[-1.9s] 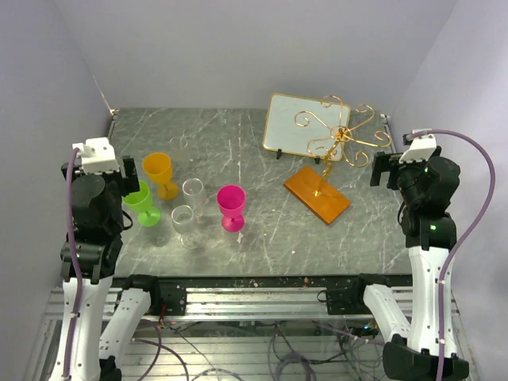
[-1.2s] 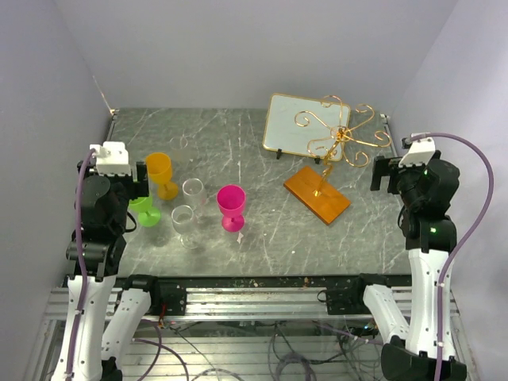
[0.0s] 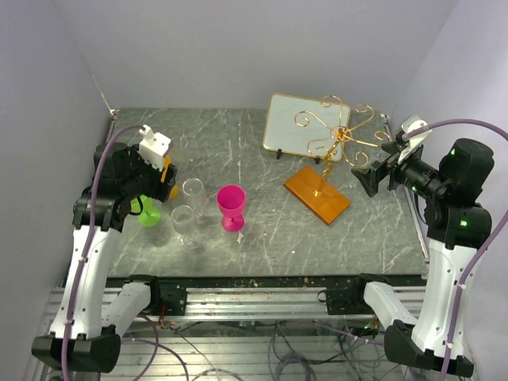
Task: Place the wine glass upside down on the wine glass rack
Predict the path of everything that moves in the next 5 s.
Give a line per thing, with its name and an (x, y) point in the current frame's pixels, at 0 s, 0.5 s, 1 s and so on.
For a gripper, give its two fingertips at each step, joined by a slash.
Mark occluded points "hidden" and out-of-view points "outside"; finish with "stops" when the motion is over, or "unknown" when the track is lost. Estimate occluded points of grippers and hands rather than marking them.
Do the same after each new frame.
pink wine glass: (231, 206) (231, 206) (231, 206) (230, 206) (235, 167) (239, 130) (238, 115) (238, 113) (238, 112) (256, 106) (276, 98)
robot's left gripper: (155, 169)/(176, 182) (187, 167)/(203, 182) (227, 180)/(234, 197) (230, 192)/(230, 192) (227, 153)/(227, 153) (226, 109)/(226, 109) (212, 100)/(212, 100) (215, 101)/(215, 101) (216, 100)/(216, 100) (208, 104)/(214, 110) (152, 100)/(187, 127)
robot's right gripper: (352, 168)/(381, 145) (350, 165)/(377, 142) (350, 165)/(378, 143) (351, 166)/(379, 145) (344, 149)/(367, 128) (296, 134)/(309, 114) (264, 129)/(273, 117) (264, 109)/(271, 103) (267, 107)/(270, 105) (279, 98)/(280, 98) (318, 80)/(320, 79)

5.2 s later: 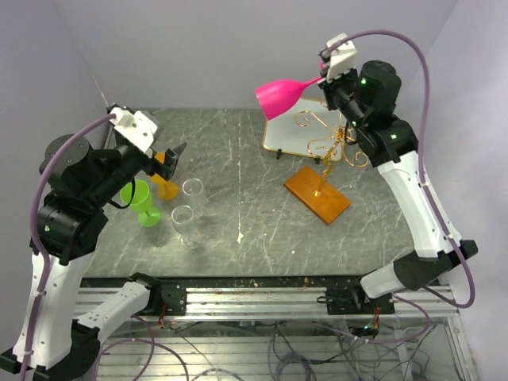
pink wine glass: (286, 94) (297, 114) (306, 120) (314, 122) (323, 118) (320, 117) (317, 115) (315, 111) (313, 119) (314, 123) (313, 126)
robot's left gripper: (154, 115)/(186, 141) (154, 119)/(185, 147) (156, 119)/(187, 148) (159, 123)/(189, 151) (159, 124)/(188, 151) (157, 124)/(187, 152) (158, 124)/(188, 152) (159, 124)/(188, 152) (161, 124)/(189, 152) (157, 123)/(187, 150) (155, 125)/(185, 148)
robot's right gripper: (323, 79)/(325, 78) (321, 96)/(323, 95) (330, 101)/(331, 100) (341, 104)/(342, 103) (346, 100)/(347, 99) (341, 98)/(341, 97) (337, 97)/(338, 96) (335, 91)/(336, 89) (330, 96)/(331, 94) (329, 100)/(331, 97) (327, 100)/(330, 96)

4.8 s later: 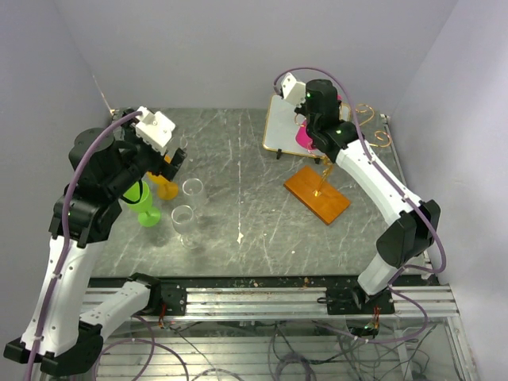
orange wine glass: (160, 175) (160, 175) (160, 175) (160, 175) (160, 175) (160, 175) (160, 175) (160, 175) (160, 176) (150, 166) (130, 134)
robot's left gripper: (155, 124)/(185, 148) (155, 125)/(185, 147) (159, 126)/(188, 147) (159, 130)/(187, 150) (158, 134)/(186, 154) (155, 152)/(182, 170) (126, 160)/(157, 167) (129, 156)/(155, 160) (142, 164)/(150, 166) (140, 158)/(140, 158) (117, 127)/(117, 127)
robot's right gripper: (328, 100)/(331, 96) (325, 101)/(329, 96) (324, 102)/(329, 96) (322, 103)/(329, 96) (315, 109)/(322, 102) (313, 103)/(321, 96) (323, 108)/(338, 95) (356, 131)/(394, 110) (360, 134)/(397, 114) (363, 135)/(399, 117) (357, 143)/(391, 125)

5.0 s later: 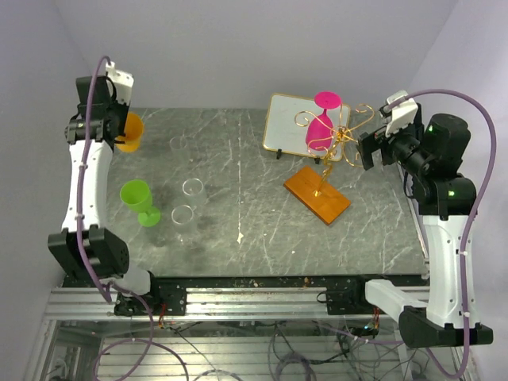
orange wine glass: (129, 131) (151, 99) (182, 97) (204, 101) (220, 104) (218, 105) (218, 106) (219, 105) (243, 94) (309, 66) (377, 60)
robot's left gripper: (115, 124)/(115, 124) (121, 86)/(121, 86) (167, 91)/(167, 91) (194, 99)/(194, 99) (195, 99)/(195, 99) (192, 99)/(192, 99) (192, 99)/(192, 99) (192, 99)/(193, 100) (176, 97)/(194, 106) (159, 106)/(189, 120) (156, 119)/(186, 133)
robot's right gripper: (357, 144)/(391, 126) (349, 146)/(380, 122) (314, 141)/(332, 120) (272, 128)/(285, 114) (257, 105)/(268, 98) (252, 106)/(259, 103) (252, 104)/(255, 102) (254, 100)/(255, 99) (277, 91)/(278, 91) (349, 67)/(351, 67) (421, 64)/(423, 64)

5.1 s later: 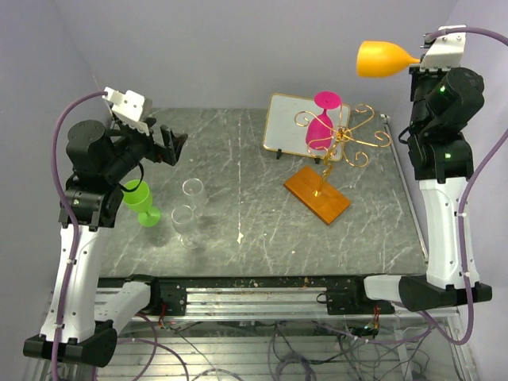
orange wine glass: (392, 60) (410, 81) (395, 91) (381, 95) (368, 102) (361, 111) (353, 121) (351, 125) (349, 128) (353, 131) (358, 136)
robot's right gripper: (435, 67)/(437, 67) (439, 78)/(441, 78) (417, 79)/(418, 78) (398, 80)/(399, 79) (383, 81)/(384, 80) (369, 90)/(370, 88) (361, 98)/(362, 97) (358, 101)/(358, 99) (358, 104)/(359, 102) (362, 107)/(362, 105) (367, 113)/(367, 111)

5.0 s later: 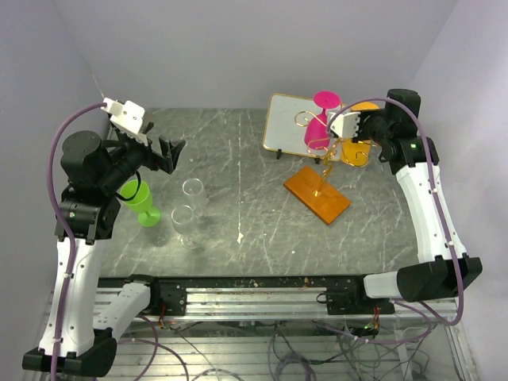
robot's left gripper: (155, 124)/(185, 141) (154, 124)/(184, 141) (154, 124)/(184, 142) (154, 124)/(184, 142) (154, 124)/(184, 142) (154, 124)/(184, 142) (154, 125)/(184, 143) (154, 125)/(184, 143) (145, 125)/(177, 141) (114, 135)/(151, 141) (112, 162)/(144, 165)
robot's right gripper: (367, 113)/(368, 111) (372, 109)/(373, 107) (371, 106)/(371, 105) (365, 108)/(366, 107) (364, 113)/(364, 110) (362, 118)/(363, 113) (361, 120)/(365, 107) (357, 125)/(362, 110) (361, 115)/(370, 98) (364, 120)/(387, 99) (352, 135)/(386, 111)

